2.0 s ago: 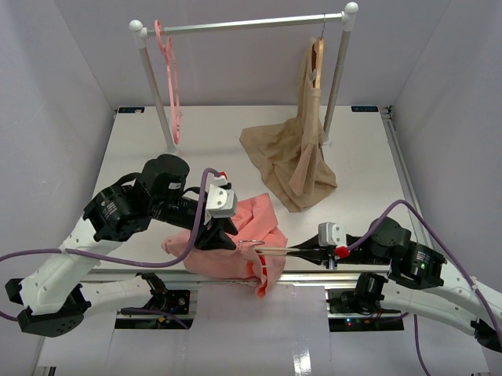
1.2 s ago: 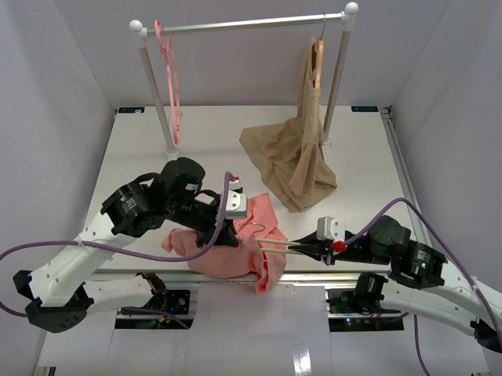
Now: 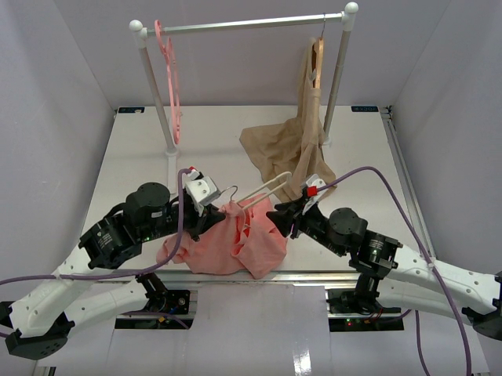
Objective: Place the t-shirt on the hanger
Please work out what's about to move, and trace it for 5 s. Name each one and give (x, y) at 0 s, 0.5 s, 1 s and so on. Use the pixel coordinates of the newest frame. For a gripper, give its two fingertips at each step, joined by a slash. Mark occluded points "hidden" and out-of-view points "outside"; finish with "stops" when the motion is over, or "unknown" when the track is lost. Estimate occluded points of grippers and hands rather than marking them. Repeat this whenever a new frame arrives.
pink t-shirt: (229, 239) (228, 237) (228, 236) (228, 236) (227, 235) (227, 234) (227, 235) (228, 235) (231, 237) (249, 227) (252, 224)
cream hanger with metal hook: (237, 207) (233, 199) (233, 198) (233, 199) (231, 196) (229, 194) (229, 194) (229, 198) (234, 217) (243, 212) (249, 213)
robot's left gripper: (224, 214)/(224, 215) (224, 208)/(224, 209) (225, 208)/(226, 209) (225, 208)/(225, 208) (223, 206)/(224, 206) (223, 204)/(223, 204) (224, 203)/(224, 204) (220, 204)/(220, 205) (225, 229)/(225, 230) (230, 223)/(230, 224) (232, 227)/(232, 227)
robot's right gripper: (267, 212)/(274, 205) (256, 210)/(265, 204) (246, 220)/(254, 214) (247, 224)/(251, 222) (243, 227)/(250, 224) (238, 234)/(248, 229) (235, 235)/(246, 231) (241, 233)/(241, 233) (296, 196)/(296, 196) (306, 181)/(306, 181) (296, 176)/(297, 175)

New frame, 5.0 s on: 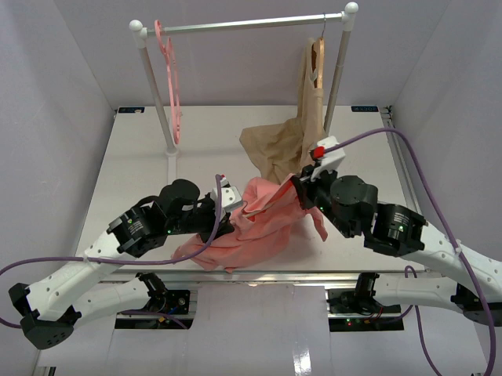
pink t-shirt: (253, 224) (251, 235) (250, 239) (252, 238) (259, 233) (269, 232) (275, 230) (275, 227) (275, 225) (275, 229) (277, 239)
cream hanger with metal hook: (249, 213) (248, 224) (249, 227) (253, 223) (262, 216) (270, 211) (279, 208) (287, 206) (295, 204) (290, 210) (278, 219)
robot's left gripper: (233, 227)/(233, 228) (234, 236)/(234, 236) (236, 240)/(236, 240) (233, 229)/(234, 233) (195, 205)/(201, 215) (183, 212)/(192, 225) (191, 213)/(191, 213) (171, 199)/(171, 199) (152, 192)/(152, 192) (158, 191)/(172, 198) (206, 198)/(214, 213)
robot's right gripper: (291, 176)/(291, 176) (258, 217)/(266, 206) (236, 227)/(241, 211) (238, 210)/(238, 210) (257, 198)/(257, 198) (266, 191)/(266, 191) (275, 188)/(275, 188) (290, 182)/(290, 182) (295, 182)/(295, 181) (289, 193)/(289, 192) (265, 201)/(265, 201)

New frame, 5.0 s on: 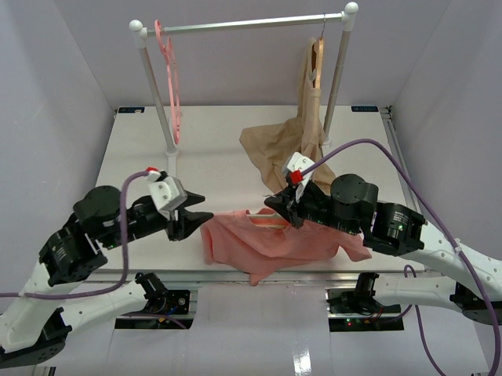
pink t-shirt: (277, 239) (268, 241) (264, 240) (254, 231) (250, 228) (247, 227) (251, 226) (248, 232) stops
cream hanger with metal hook: (278, 219) (266, 224) (265, 220) (255, 203) (250, 196) (244, 198) (245, 203) (244, 209) (239, 210) (235, 211) (233, 212)
robot's left gripper: (206, 198)/(214, 214) (230, 214)/(235, 230) (235, 226)/(235, 226) (226, 217)/(226, 217) (222, 214)/(223, 215) (217, 215)/(217, 215) (217, 220)/(218, 220) (215, 225)/(215, 226) (211, 226)/(211, 226) (207, 228)/(207, 228) (204, 229)/(205, 229)
robot's right gripper: (265, 201)/(265, 201) (252, 206)/(252, 205) (254, 203)/(254, 203) (272, 190)/(281, 182) (265, 190)/(274, 184) (276, 183)/(276, 183) (284, 165)/(284, 165) (280, 176)/(295, 166) (295, 203)/(307, 192) (300, 193)/(300, 193) (308, 178)/(308, 178)

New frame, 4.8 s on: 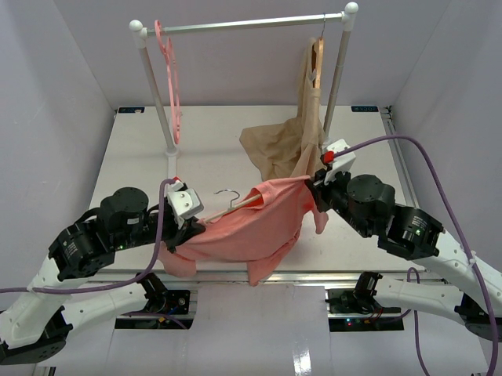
pink t-shirt: (247, 229) (244, 234) (251, 239) (258, 242) (261, 239) (270, 233) (274, 231) (271, 229) (268, 228) (267, 231) (266, 237)
cream hanger with metal hook: (233, 211) (234, 215) (248, 221) (259, 223) (265, 218) (277, 208) (284, 204) (285, 202) (285, 203) (280, 206) (272, 212)
robot's left gripper: (205, 227)/(205, 227) (204, 230)/(205, 231) (215, 235)/(215, 236) (228, 240)/(228, 240) (222, 221)/(226, 232) (175, 213)/(182, 227) (195, 223)/(196, 226) (194, 214)/(194, 214) (184, 204)/(184, 204) (179, 201)/(190, 214) (222, 200)/(230, 222)
robot's right gripper: (307, 179)/(307, 179) (301, 186)/(312, 179) (296, 198)/(308, 182) (240, 218)/(242, 200) (240, 209)/(240, 209) (262, 189)/(262, 189) (264, 187)/(264, 187) (277, 182)/(277, 182) (279, 184)/(279, 184) (275, 186)/(275, 186) (255, 196)/(255, 196)

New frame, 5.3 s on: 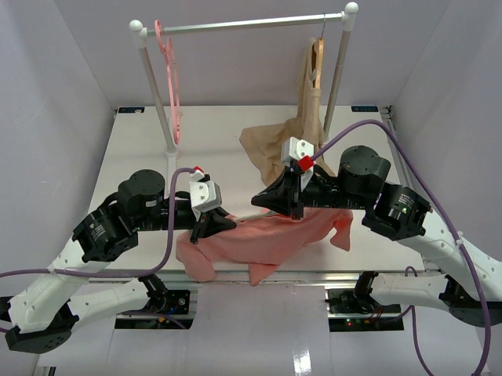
pink t-shirt: (263, 239) (264, 242) (263, 246) (263, 249) (263, 249) (266, 242) (267, 218) (259, 176) (248, 146) (247, 145) (242, 131)
cream hanger with metal hook: (268, 215) (267, 226) (263, 235) (262, 241) (264, 239) (268, 222) (273, 184) (258, 129) (247, 83) (242, 78) (247, 63)
robot's left gripper: (236, 221)/(236, 224) (234, 232)/(234, 232) (229, 244)/(229, 244) (228, 247)/(228, 247) (229, 245)/(229, 245) (228, 202)/(238, 233) (190, 177)/(215, 195) (192, 179)/(219, 193) (177, 181)/(204, 195) (171, 185)/(198, 199) (165, 192)/(192, 207)
robot's right gripper: (251, 200)/(251, 200) (250, 212)/(250, 209) (288, 245)/(288, 206) (298, 247)/(301, 219) (294, 245)/(294, 243) (296, 234)/(296, 232) (291, 207)/(293, 205) (269, 157)/(271, 156) (258, 115)/(260, 115) (246, 104)/(248, 103) (251, 87)/(253, 87)

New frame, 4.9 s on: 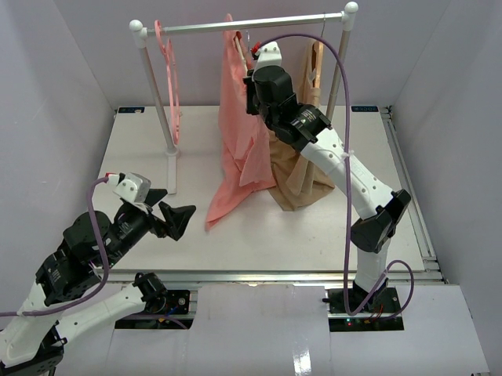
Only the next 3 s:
pink t-shirt: (243, 135) (241, 121) (245, 119) (243, 120) (246, 128) stops
cream hanger with metal hook: (245, 67) (252, 55) (258, 53) stops
robot's left gripper: (168, 190)/(195, 205) (163, 194)/(190, 210) (170, 196)/(195, 212) (177, 195)/(202, 212) (184, 188)/(206, 207) (221, 201)/(241, 214) (218, 201)/(238, 214)
robot's right gripper: (250, 93)/(252, 93) (255, 79)/(257, 78) (260, 75)/(262, 75) (248, 77)/(264, 75) (281, 96)/(313, 88) (295, 186)/(318, 179) (306, 190)/(330, 185)

